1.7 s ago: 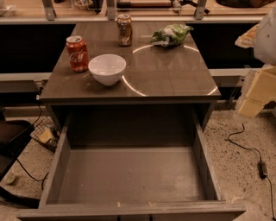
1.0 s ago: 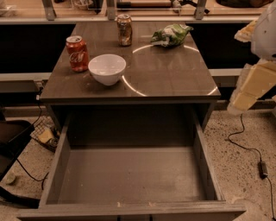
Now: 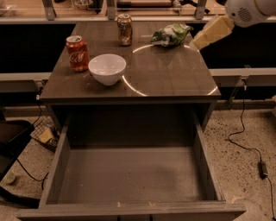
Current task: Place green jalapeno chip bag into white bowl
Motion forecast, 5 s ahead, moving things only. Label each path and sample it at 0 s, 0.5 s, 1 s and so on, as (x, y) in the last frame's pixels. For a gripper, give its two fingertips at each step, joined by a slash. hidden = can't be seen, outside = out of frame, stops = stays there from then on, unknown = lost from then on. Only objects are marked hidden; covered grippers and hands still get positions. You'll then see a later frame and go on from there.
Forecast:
robot gripper with yellow fingers: (191, 47)/(213, 3) (176, 36)/(195, 10) (169, 32)/(185, 12) (166, 30)/(180, 12) (160, 31)/(175, 13) (153, 32)/(172, 16) (151, 35)/(169, 20) (152, 40)/(166, 25) (155, 40)/(166, 28) (159, 37)/(166, 29) (163, 35)/(166, 30)

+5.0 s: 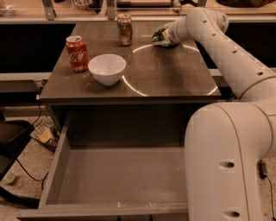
green jalapeno chip bag: (169, 35) (167, 35) (171, 28) (176, 17) (181, 9) (182, 8) (175, 11) (163, 16) (146, 29) (130, 42) (116, 52)
robot gripper with yellow fingers: (163, 35)/(166, 30) (162, 35)/(165, 30) (165, 26)/(168, 22) (170, 14)/(173, 9) (175, 3)/(178, 0) (178, 2)/(180, 0) (172, 5)/(175, 2) (161, 11)/(163, 6) (144, 24)/(146, 17) (128, 38)/(129, 30) (114, 48)/(115, 40)

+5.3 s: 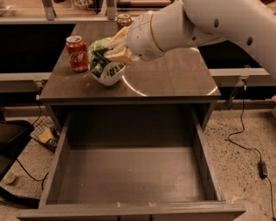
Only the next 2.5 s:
green jalapeno chip bag: (107, 58) (102, 51) (103, 46) (104, 43) (103, 43) (105, 56)
robot gripper with yellow fingers: (105, 55)/(106, 47) (100, 49)/(101, 40) (102, 43)/(102, 34) (103, 40)/(104, 30) (103, 40)/(103, 31) (102, 50)/(101, 29)

